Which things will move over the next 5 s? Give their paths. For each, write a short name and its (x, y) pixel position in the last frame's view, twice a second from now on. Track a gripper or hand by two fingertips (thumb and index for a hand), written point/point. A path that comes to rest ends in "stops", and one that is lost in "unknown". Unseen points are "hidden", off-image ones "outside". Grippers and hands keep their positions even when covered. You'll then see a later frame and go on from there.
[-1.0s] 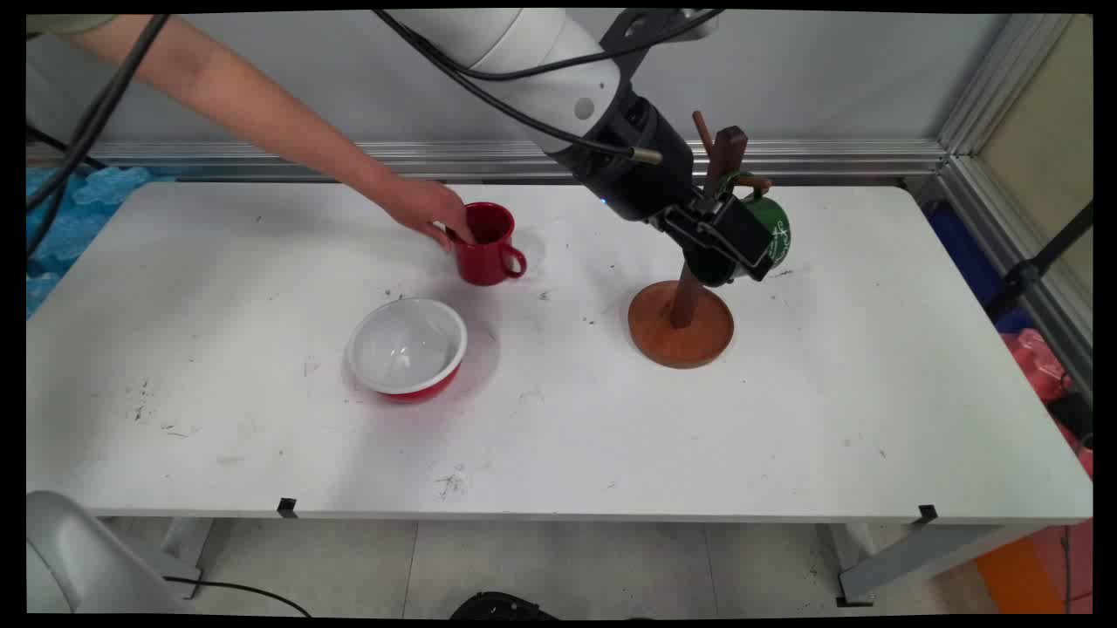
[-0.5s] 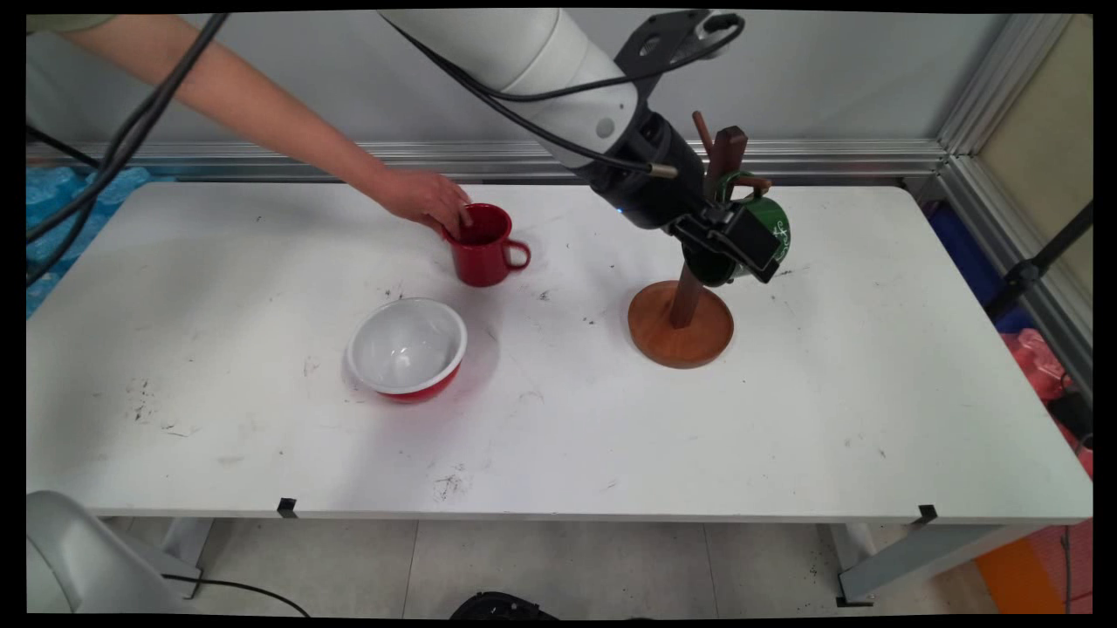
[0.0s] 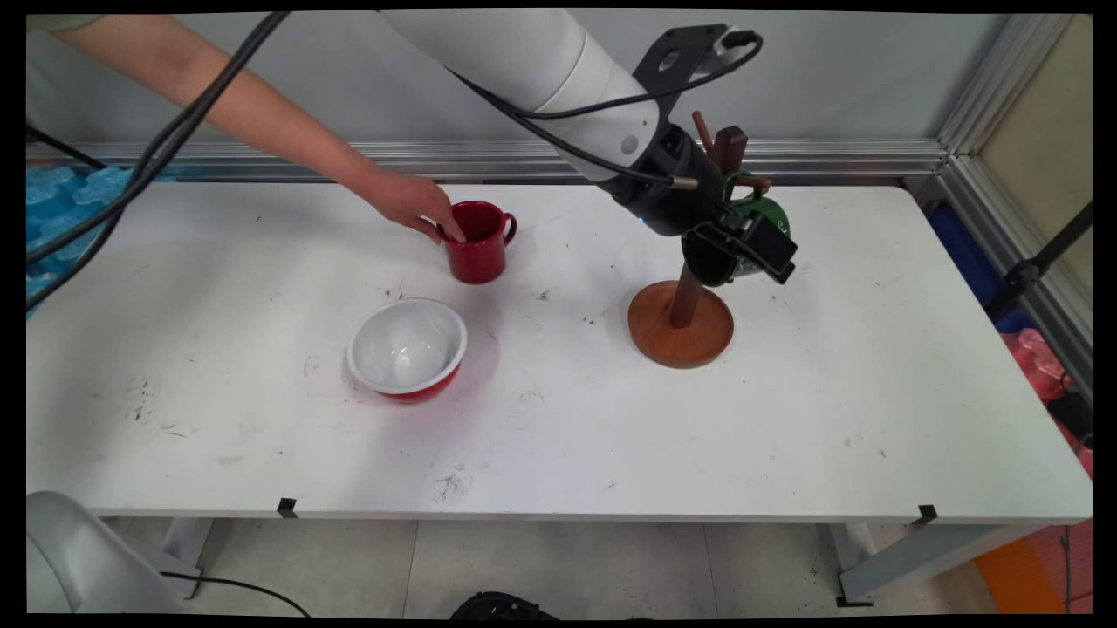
green mug: (754, 234) (756, 235) (766, 239) (765, 234) (766, 218) (768, 209) (749, 205) (725, 202) (701, 199) (633, 220) (595, 251)
black robot gripper: (782, 281)/(756, 223) (778, 276)/(760, 234) (770, 260)/(763, 246) (765, 252)/(759, 243) (768, 235)/(763, 227) (771, 225)/(766, 217) (749, 224)/(745, 215) (721, 225)/(718, 216) (693, 227)/(691, 216) (618, 249)/(618, 237) (576, 284)/(576, 272)
human hand: (440, 241)/(464, 241) (432, 227)/(456, 225) (400, 201)/(424, 201) (185, 227)/(201, 222) outside outside outside outside outside outside outside

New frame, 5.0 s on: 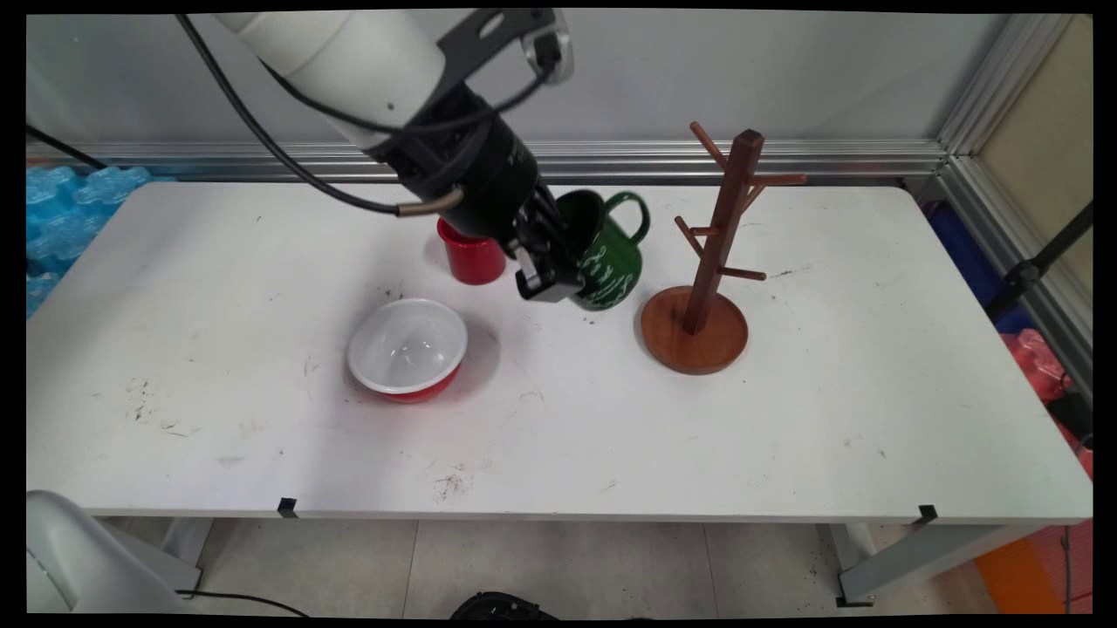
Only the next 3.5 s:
green mug: (595, 251) (576, 286) (557, 321) (544, 349) (529, 363) (521, 373) (524, 379) (525, 381)
black robot gripper: (576, 284)/(576, 272) (556, 319)/(558, 307) (539, 354)/(541, 342) (529, 382)/(531, 370) (518, 396)/(520, 384) (512, 406)/(514, 393) (516, 411)/(517, 398) (523, 424)/(518, 385)

